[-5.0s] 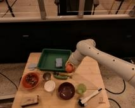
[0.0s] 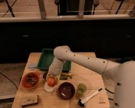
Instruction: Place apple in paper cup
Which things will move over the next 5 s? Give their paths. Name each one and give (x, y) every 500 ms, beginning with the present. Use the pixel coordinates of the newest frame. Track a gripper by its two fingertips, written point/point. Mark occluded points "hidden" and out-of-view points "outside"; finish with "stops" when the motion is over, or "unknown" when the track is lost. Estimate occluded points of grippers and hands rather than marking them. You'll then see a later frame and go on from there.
red apple: (51, 82) (51, 82) (51, 82) (51, 82) (51, 83) (51, 83) (51, 83) (51, 83) (50, 83) (50, 86) (50, 87)
robot's right gripper: (51, 83)/(50, 82) (51, 84)/(50, 83) (51, 84)/(49, 83) (51, 84)/(49, 84) (51, 84)/(49, 84) (50, 85)/(49, 84) (50, 86)/(48, 85) (52, 87)/(47, 84) (56, 87)/(43, 80) (57, 86)/(43, 79) (57, 86)/(43, 79)

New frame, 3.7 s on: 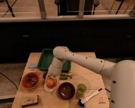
red apple: (51, 83) (50, 84) (50, 87) stops
robot's right gripper: (54, 87)/(45, 83) (58, 86)/(43, 79) stops

